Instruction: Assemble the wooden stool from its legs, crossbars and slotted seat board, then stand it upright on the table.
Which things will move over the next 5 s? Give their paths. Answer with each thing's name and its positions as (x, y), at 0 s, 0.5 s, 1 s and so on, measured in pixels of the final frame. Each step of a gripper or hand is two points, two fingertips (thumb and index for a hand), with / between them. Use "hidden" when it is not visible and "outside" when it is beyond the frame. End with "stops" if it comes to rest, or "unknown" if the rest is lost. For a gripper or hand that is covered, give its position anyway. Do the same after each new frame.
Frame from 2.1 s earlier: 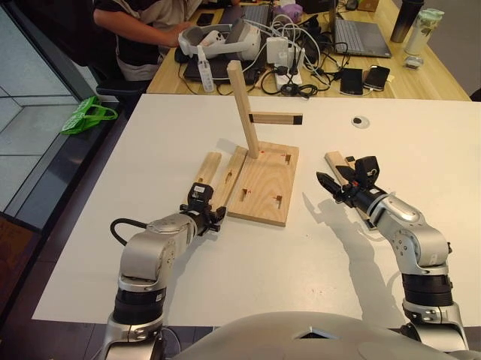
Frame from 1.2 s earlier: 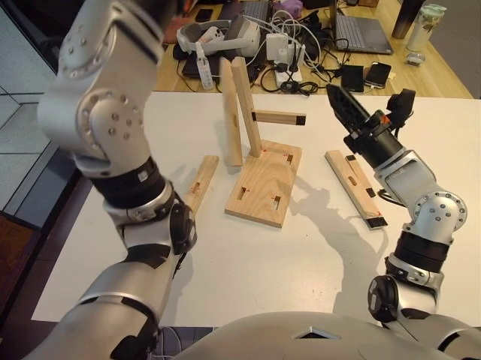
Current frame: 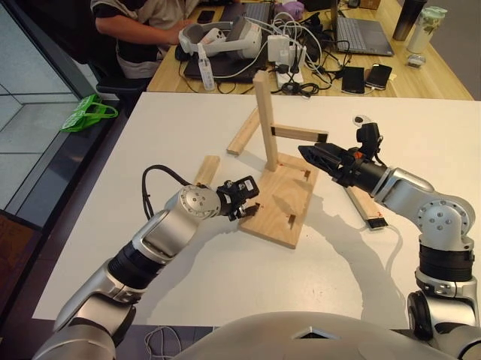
plain wooden leg: (266, 121) (279, 122) stops
wooden crossbar with black ends: (299, 134) (310, 139) stops
plain wooden leg: (247, 128) (247, 128) (247, 128) (247, 128) (246, 130) (243, 135) (240, 140) (238, 145) stops
wooden leg with black tip: (195, 196) (195, 196) (195, 196) (195, 196) (195, 196) (193, 199) (190, 205) (187, 212) (181, 220) (178, 225) (179, 224)
left gripper: (247, 196)/(259, 208) (201, 113)/(224, 121) (218, 134)/(240, 141) (222, 144)/(243, 149) (219, 147)/(241, 153) (219, 153)/(241, 158) (220, 160)/(243, 165) (215, 163)/(239, 169) (182, 153)/(211, 163) (169, 172)/(197, 183) (185, 200)/(209, 207)
right gripper: (298, 147)/(313, 144) (296, 145)/(313, 142) (286, 145)/(303, 141) (281, 138)/(298, 133) (279, 132)/(296, 127) (280, 128)/(299, 124) (284, 122)/(304, 120) (288, 128)/(308, 126) (289, 186)/(307, 173) (291, 221)/(309, 201) (295, 219)/(313, 198)
hand on the right: (188, 25)/(191, 30) (186, 22)/(189, 26) (186, 22)/(189, 26) outside (244, 91)/(263, 103) (228, 76)/(242, 88) (201, 51)/(206, 63) (180, 30)/(179, 41) (183, 26)/(185, 34) (187, 25)/(190, 30) (190, 27)/(193, 33)
hand on the left: outside outside outside (219, 15)/(129, 18) (222, 49)/(145, 45) outside outside outside outside outside outside

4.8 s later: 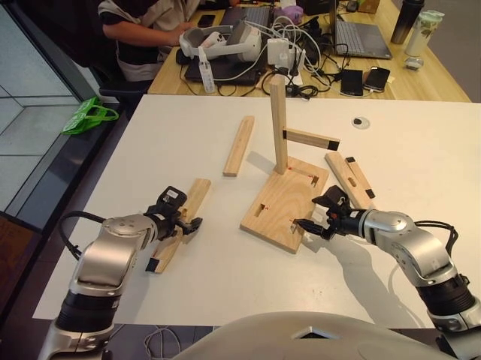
plain wooden leg: (238, 145) (238, 145) (238, 145) (238, 145) (238, 145) (238, 145) (236, 139) (233, 130) (246, 107) (283, 62) (316, 28)
wooden leg with black tip: (179, 224) (180, 224) (180, 224) (189, 209) (192, 197) (192, 187) (192, 183) stops
left gripper: (178, 211)/(202, 220) (195, 184)/(219, 188) (186, 189)/(210, 194) (192, 177)/(211, 180) (204, 166)/(220, 168) (219, 156)/(235, 159) (221, 150)/(236, 154) (213, 146)/(227, 153) (218, 127)/(233, 137) (244, 83)/(262, 99) (265, 51)/(287, 72)
right gripper: (294, 221)/(312, 200) (298, 216)/(314, 195) (297, 209)/(315, 191) (294, 209)/(312, 190) (291, 207)/(310, 189) (290, 204)/(309, 187) (291, 200)/(310, 183) (293, 195)/(313, 178) (291, 161)/(307, 157) (282, 84)/(288, 112) (275, 25)/(275, 75)

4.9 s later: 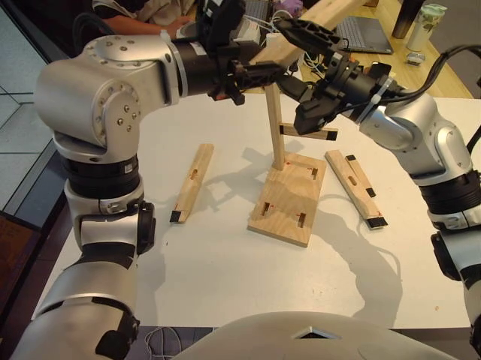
slotted wooden seat board: (288, 198) (288, 198) (288, 198) (288, 198) (288, 198) (288, 198) (288, 198) (293, 199) (287, 203) (286, 204) (294, 205)
plain wooden leg: (275, 119) (275, 119) (275, 119) (275, 119) (275, 119) (275, 119) (275, 119) (290, 119) (276, 124) (274, 125) (288, 125)
wooden crossbar with black ends: (309, 132) (309, 132) (309, 132) (309, 132) (309, 132) (309, 132) (309, 132) (322, 134) (310, 137) (308, 138) (321, 140)
plain wooden leg: (313, 26) (330, 33) (334, 46) hidden (380, 139) (369, 144) (365, 140) (370, 137) (358, 138) (357, 137) (369, 140)
left gripper: (264, 48)/(286, 70) (270, 61)/(290, 81) (275, 62)/(297, 84) (238, 25)/(257, 62) (241, 140)/(251, 166) (251, 186)/(261, 205) (264, 174)/(277, 180) (261, 112)/(268, 112) (255, 84)/(261, 86) (250, 73)/(260, 75) (245, 63)/(258, 63)
right gripper: (275, 22)/(274, 75) (277, 38)/(280, 74) (280, 47)/(285, 72) outside (405, 114)/(427, 112) (395, 118)/(411, 119) (388, 110)/(401, 118) (389, 102)/(401, 113) (375, 103)/(389, 112) (373, 101)/(388, 111) (388, 105)/(402, 116)

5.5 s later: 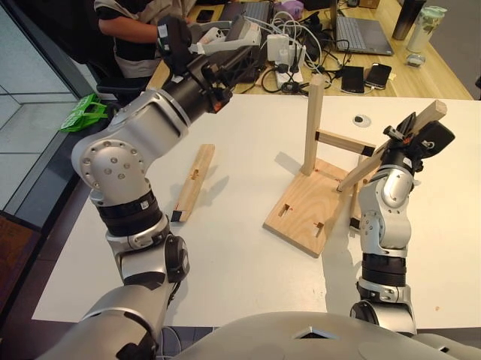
slotted wooden seat board: (309, 206) (304, 212) (300, 218) (299, 218) (298, 218) (298, 218) (298, 218) (302, 217) (305, 215) (304, 216) (301, 216)
plain wooden leg: (313, 124) (303, 130) (293, 137) (283, 139) (274, 142) (273, 142) (273, 142) (272, 144) (271, 144) (269, 144) (267, 145)
wooden crossbar with black ends: (345, 142) (337, 147) (328, 152) (319, 151) (312, 149) (310, 149) (309, 149) (308, 149) (307, 147) stops
plain wooden leg: (391, 147) (382, 151) (373, 155) (363, 150) (354, 147) (352, 146) (352, 146) (351, 146) (350, 143) (347, 142) (344, 141)
wooden leg with black tip: (362, 191) hidden hidden hidden (371, 196) stops
left gripper: (240, 49)/(254, 47) (246, 38)/(261, 39) (253, 27)/(268, 30) (247, 40)/(263, 42) (240, 54)/(258, 54) (232, 71)/(253, 67) (253, 96)/(279, 97) (256, 97)/(277, 99) (254, 98)/(278, 100) (253, 98)/(276, 102) (251, 99)/(274, 104)
right gripper: (414, 112)/(426, 126) (401, 116)/(415, 131) (389, 120)/(404, 136) (378, 99)/(400, 108) (368, 83)/(396, 86) (361, 87)/(390, 87) (361, 89)/(388, 89) (365, 93)/(385, 93) (363, 91)/(382, 90) (359, 88)/(378, 89) (355, 87)/(374, 88)

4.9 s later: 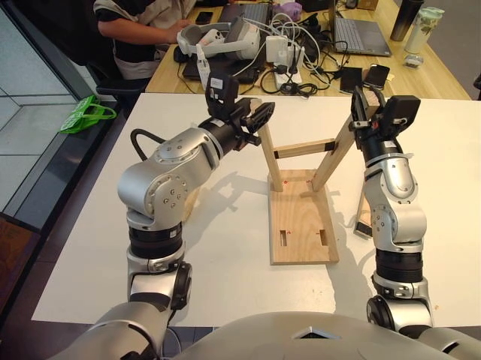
slotted wooden seat board: (302, 216) (298, 216) (300, 216) (289, 217) (287, 217) (285, 218) (284, 218) stops
plain wooden leg: (345, 141) (340, 142) (341, 142) (338, 148) (342, 150) (343, 152) stops
left gripper: (251, 99)/(274, 103) (250, 101)/(274, 106) (247, 102)/(271, 109) (250, 101)/(273, 110) (253, 97)/(276, 106) (253, 96)/(275, 104) (251, 95)/(273, 103) (251, 95)/(272, 102) (252, 93)/(273, 99) (244, 62)/(267, 67) (234, 33)/(259, 36)
right gripper: (356, 86)/(375, 88) (349, 88)/(371, 90) (347, 88)/(369, 90) (343, 101)/(367, 97) (326, 131)/(345, 130) (331, 121)/(349, 119) (325, 132)/(342, 134) (360, 87)/(372, 91) (398, 15)/(416, 16) (402, 0)/(419, 0) (390, 7)/(406, 7)

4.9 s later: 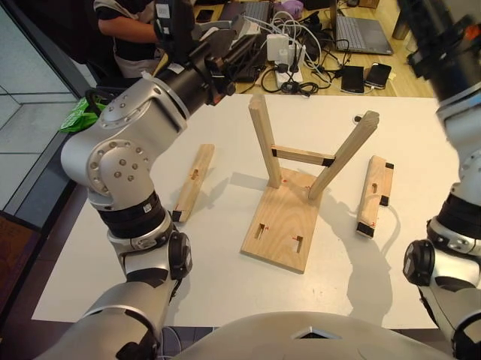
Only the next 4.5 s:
slotted wooden seat board: (282, 219) (276, 223) (274, 224) (284, 213) (293, 204) (297, 201) stops
plain wooden leg: (265, 141) (259, 143) (256, 143) (257, 139) (258, 134) stops
wooden crossbar with black ends: (302, 156) (296, 158) (293, 158) (294, 148) (294, 140) stops
plain wooden leg: (344, 155) (336, 158) (332, 160) (331, 145) (331, 133) (331, 128) stops
left gripper: (236, 31)/(260, 34) (228, 38)/(254, 43) (216, 39)/(243, 43) (215, 41)/(242, 45) (217, 44)/(244, 49) (215, 45)/(241, 49) (180, 48)/(210, 48) (150, 67)/(185, 63) (149, 93)/(184, 88) (132, 94)/(165, 90)
right gripper: (398, 0)/(414, 0) (361, 36)/(376, 36) (319, 144)/(330, 137) (305, 188)/(317, 177) (305, 150)/(321, 141) (301, 107)/(320, 99) (301, 76)/(324, 70) (292, 89)/(316, 85) (316, 113)/(339, 113) (414, 74)/(441, 80)

